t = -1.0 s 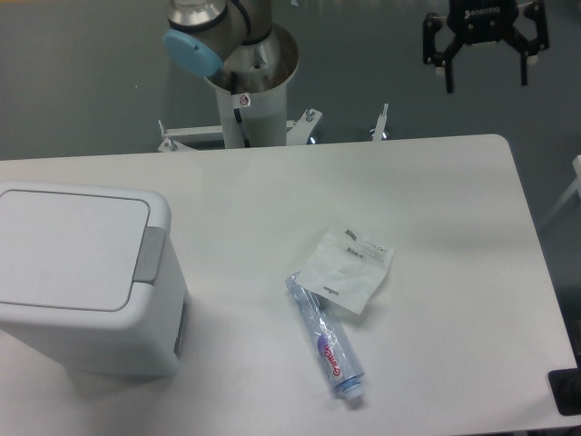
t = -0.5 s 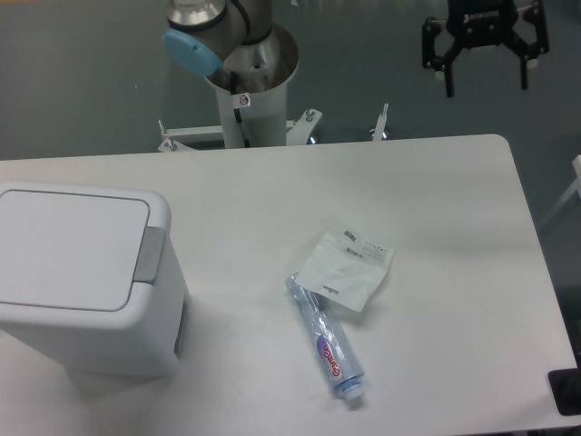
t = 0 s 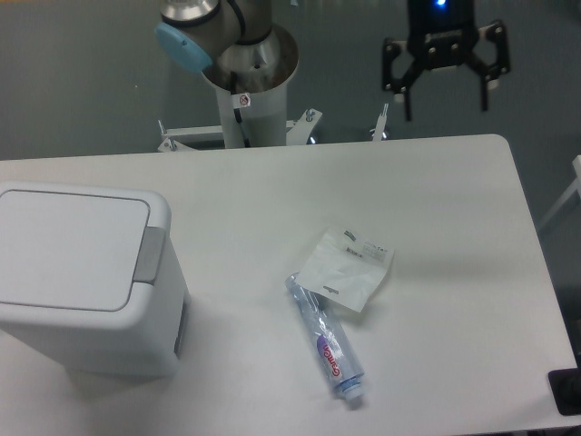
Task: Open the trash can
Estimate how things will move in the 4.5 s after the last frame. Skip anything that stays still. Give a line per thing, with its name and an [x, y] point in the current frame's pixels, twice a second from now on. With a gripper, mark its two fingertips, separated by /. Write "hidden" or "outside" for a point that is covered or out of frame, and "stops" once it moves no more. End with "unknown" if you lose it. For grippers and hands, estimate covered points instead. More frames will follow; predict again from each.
white trash can lid: [69, 249] [69, 249] [69, 249] [69, 249] [69, 249] [69, 249] [69, 249] [58, 238] [18, 219] [8, 214]
gripper: [488, 105]/[417, 116] [383, 152]/[315, 159] [301, 206]/[231, 204] [250, 245]/[178, 239] [220, 258]/[150, 250] [218, 263]/[149, 255] [218, 266]/[149, 258] [220, 268]/[151, 261] [222, 255]/[149, 246] [351, 221]/[278, 226]

